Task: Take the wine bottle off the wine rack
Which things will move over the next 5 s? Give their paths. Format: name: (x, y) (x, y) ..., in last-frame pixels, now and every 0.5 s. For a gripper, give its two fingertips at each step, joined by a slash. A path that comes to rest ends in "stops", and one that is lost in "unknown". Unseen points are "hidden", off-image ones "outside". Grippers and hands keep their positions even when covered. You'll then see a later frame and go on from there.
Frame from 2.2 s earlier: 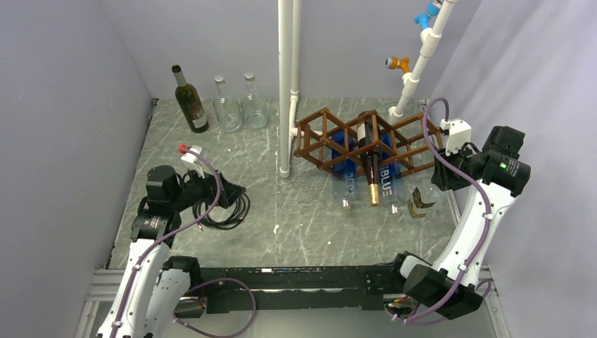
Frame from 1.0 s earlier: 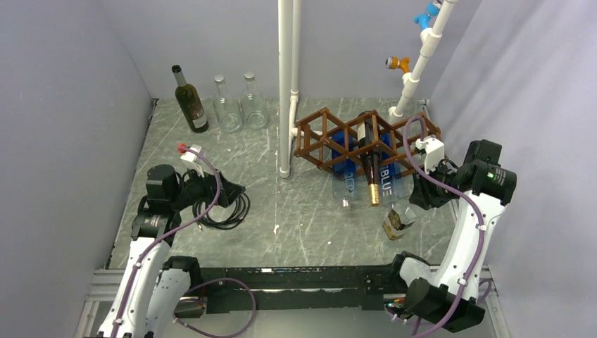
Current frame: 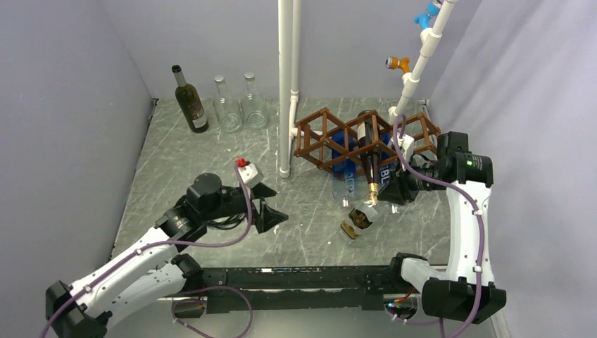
clear bottle with black-gold label: (362, 218) (349, 215) (349, 214) (349, 214) (349, 214) (349, 214) (349, 214) (349, 214) (348, 213) (344, 213) (336, 213)
robot's left gripper: (275, 193)/(287, 215) (311, 198)/(323, 227) (336, 199)/(348, 229) (353, 194)/(365, 224) (353, 190)/(367, 219) (351, 188)/(367, 216) (351, 187)/(366, 214) (352, 186)/(368, 213) (357, 191)/(368, 209) (352, 193)/(363, 213) (341, 195)/(353, 214)
robot's right gripper: (378, 196)/(382, 190) (369, 192)/(372, 186) (366, 193)/(370, 188) (365, 193)/(369, 188) (365, 193)/(368, 188) (365, 193)/(368, 188) (364, 193)/(368, 188) (364, 193)/(368, 188) (365, 192)/(368, 186) (360, 197)/(366, 183) (358, 207)/(364, 185)

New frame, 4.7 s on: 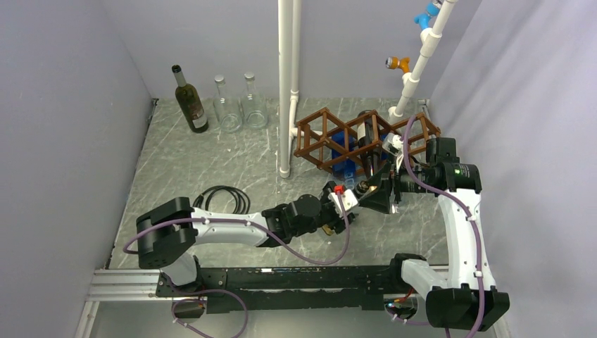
clear bottle with black-gold label: (340, 213) (332, 214) (322, 208) (313, 206) (297, 202) (278, 196) (265, 189) (253, 182) (233, 169) (228, 151) (230, 135)
robot's left gripper: (346, 194)/(358, 213) (336, 196)/(348, 215) (327, 189)/(340, 208) (315, 190)/(328, 209) (298, 184)/(311, 202) (275, 178)/(291, 194) (260, 172)/(277, 186) (248, 166)/(266, 178) (223, 152)/(244, 159) (218, 135)/(238, 139) (220, 123)/(239, 128)
robot's right gripper: (358, 202)/(365, 183) (362, 206)/(369, 181) (364, 203)/(371, 177) (364, 194)/(371, 168) (369, 187)/(378, 164) (372, 185)/(383, 165) stops

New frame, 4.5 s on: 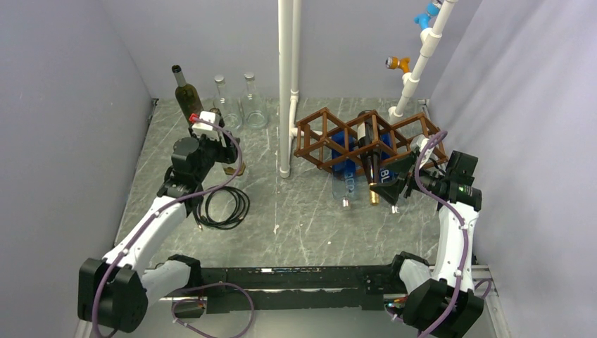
clear bottle with black-gold label: (228, 149) (230, 134) (233, 118) (236, 116) (238, 113) stops
robot's left gripper: (218, 134)/(238, 138) (220, 122)/(239, 127) (226, 104)/(244, 110) (230, 100)/(247, 105) (232, 96)/(250, 102) (234, 99)/(251, 104) (230, 90)/(252, 96) (219, 79)/(246, 87) (208, 100)/(235, 108) (216, 153)/(239, 162) (218, 165)/(241, 172)
robot's right gripper: (371, 186)/(384, 166) (370, 186)/(384, 166) (370, 186)/(383, 167) (370, 187)/(383, 167) (369, 187)/(382, 167) (368, 187)/(381, 168) (368, 187)/(381, 168) (368, 187)/(381, 167) (367, 198)/(378, 175) (377, 187)/(388, 160) (388, 175)/(395, 147)

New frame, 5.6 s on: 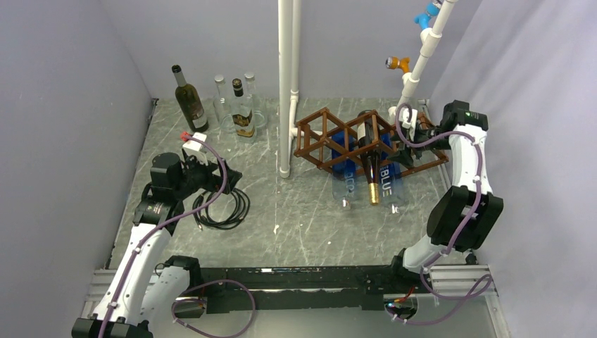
blue square glass bottle: (344, 168) (344, 168) (344, 168) (344, 168) (342, 167) (336, 163) (335, 161) stops
blue bottle lettered BLUE: (389, 173) (389, 173) (389, 174) (389, 176) (386, 180) (375, 184) (373, 184) stops
robot's left gripper: (217, 166)/(240, 173) (217, 166)/(240, 173) (217, 166)/(240, 174) (218, 166)/(240, 174) (218, 166)/(240, 174) (218, 166)/(240, 174) (223, 167)/(244, 176) (248, 172)/(264, 185) (283, 179)/(299, 195) (317, 169)/(336, 185) (333, 164)/(350, 177)
robot's right gripper: (387, 158)/(390, 140) (381, 152)/(383, 140) (380, 152)/(380, 148) (380, 153)/(380, 150) (377, 156)/(378, 153) (367, 156)/(369, 154) (363, 155)/(369, 151) (368, 161)/(380, 150) (374, 177)/(386, 161) (372, 186)/(384, 168) (371, 191)/(381, 173)

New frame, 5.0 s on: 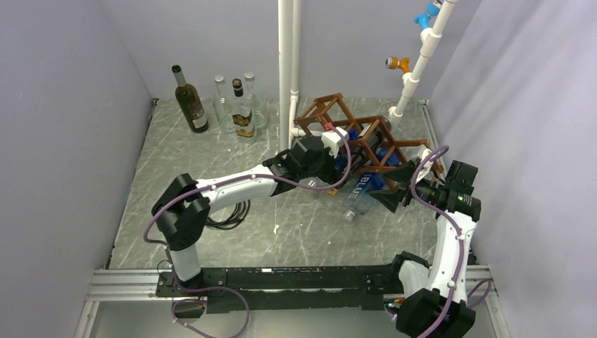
dark wine bottle with gold foil: (360, 155) (360, 155) (360, 155) (358, 157) (354, 161) (346, 168) (339, 174) (333, 180) (327, 185) (318, 195) (312, 204)
robot's left gripper: (334, 164)/(352, 177) (340, 167)/(356, 178) (342, 170)/(355, 178) (346, 171)/(355, 177) (336, 178)/(345, 184) (325, 185)/(334, 193) (318, 192)/(326, 200) (312, 197)/(320, 206) (308, 202)/(316, 210) (298, 219)/(305, 227) (292, 222)/(300, 230)

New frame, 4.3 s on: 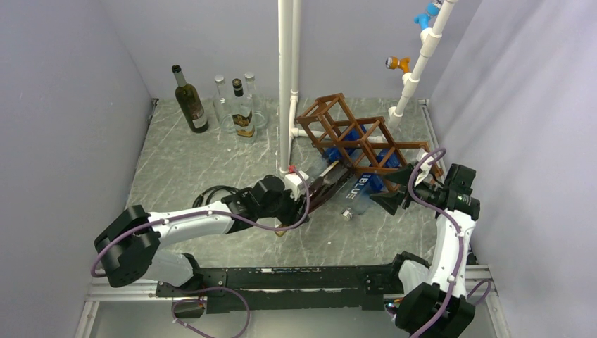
dark wine bottle with gold foil: (320, 192) (314, 201) (307, 210) (301, 211) (298, 210) (298, 210) (298, 211) (299, 212) (300, 214) (304, 215) (306, 212)
robot's left gripper: (301, 210)/(309, 218) (294, 221)/(302, 229) (286, 227)/(294, 234) (280, 228)/(290, 233) (278, 228)/(288, 231) (278, 228)/(288, 230) (280, 228)/(290, 230) (279, 230)/(289, 231) (279, 221)/(292, 224) (278, 197)/(291, 208) (257, 191)/(271, 215)
robot's right gripper: (371, 195)/(382, 176) (368, 197)/(377, 177) (353, 210)/(351, 183) (325, 216)/(313, 191) (305, 226)/(289, 202) (294, 228)/(281, 203) (294, 235)/(280, 210) (290, 231)/(280, 212) (292, 230)/(282, 211) (295, 231)/(286, 211) (297, 226)/(289, 206)

